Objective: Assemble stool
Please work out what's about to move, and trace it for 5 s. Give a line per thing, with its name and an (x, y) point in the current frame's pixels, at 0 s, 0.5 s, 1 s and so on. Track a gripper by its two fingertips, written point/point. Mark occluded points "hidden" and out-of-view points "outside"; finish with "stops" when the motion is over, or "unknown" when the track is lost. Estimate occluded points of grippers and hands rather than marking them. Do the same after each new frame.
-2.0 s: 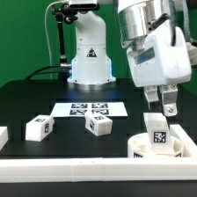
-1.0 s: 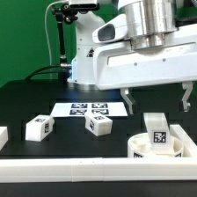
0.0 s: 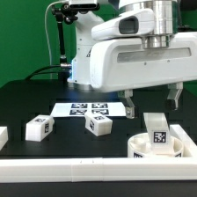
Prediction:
white tagged stool leg: (158, 134) (158, 134) (158, 134) (157, 134) (156, 134) (156, 134) (156, 134) (159, 135) (162, 135) (165, 135) (168, 135)
gripper: (136, 116)/(167, 110) (154, 116)/(167, 109) (152, 120)/(159, 112) (159, 127)/(164, 118) (161, 124)/(164, 119) (157, 124)/(166, 120) (151, 124)/(168, 122) (150, 124)/(170, 123) (152, 123)/(172, 124) (155, 123)/(174, 125) (157, 122)/(173, 125)

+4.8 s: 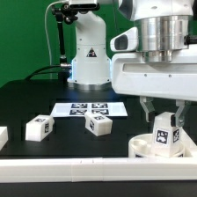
white tagged stool leg: (167, 135) (170, 135) (171, 135) stops
gripper: (156, 122)/(173, 125) (159, 122)/(172, 126) (163, 122)/(170, 126) (165, 122)/(169, 126) (164, 112)/(176, 119) (159, 113)/(187, 118) (155, 113)/(192, 115) (152, 115)/(192, 113) (152, 118)/(186, 112) (157, 118)/(180, 112) (167, 124)/(169, 116)

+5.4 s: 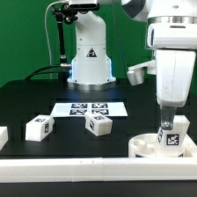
white tagged stool leg: (172, 136) (172, 135) (166, 136) (163, 137) (161, 138) (160, 139) (150, 137) (146, 137) stops
gripper: (167, 128)/(165, 120) (165, 126)/(165, 121) (156, 126)/(164, 122) (151, 126)/(165, 123) (147, 126)/(166, 124) (149, 124)/(170, 125) (144, 123)/(163, 126) (141, 121)/(157, 126) (129, 104)/(163, 111) (122, 102)/(158, 109) (119, 104)/(156, 109)

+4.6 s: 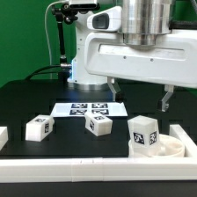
gripper: (122, 103)/(158, 109) (115, 104)/(150, 109) (104, 105)/(140, 109) (75, 110)/(108, 107) (74, 110)/(107, 108) (78, 111)/(109, 108) (81, 116)/(112, 113) (82, 118)/(113, 115) (82, 120)/(112, 117) (83, 127)/(113, 124) (86, 130)/(108, 128)

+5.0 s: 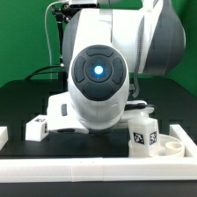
white tagged stool leg: (98, 124) hidden (95, 122) (95, 122) (95, 122) (95, 122) (95, 122) (95, 122) hidden hidden (96, 115)
gripper: (86, 130)/(108, 128) (95, 129)/(96, 129) (101, 102)/(101, 102) (104, 98)/(104, 98) (88, 104)/(110, 102) (83, 107)/(114, 105) (82, 118)/(111, 116) (80, 123)/(109, 122) (81, 126)/(109, 125) (86, 126)/(102, 125) (86, 114)/(103, 114)

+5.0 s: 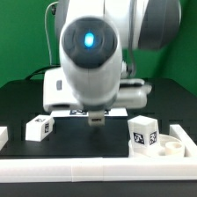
white tagged stool leg: (96, 115) (102, 110) (107, 106) (117, 98) (128, 92) (148, 93) (159, 96) (167, 100) (171, 104) (177, 110) (177, 113)
gripper: (86, 114)/(103, 114) (93, 100)/(110, 100) (99, 90)/(116, 90) (113, 75)/(131, 75) (126, 74)/(144, 73) (142, 78)/(160, 77) (148, 77)/(167, 77) (156, 82)/(176, 81) (162, 86)/(182, 85) (167, 92)/(187, 91) (166, 96)/(186, 95)

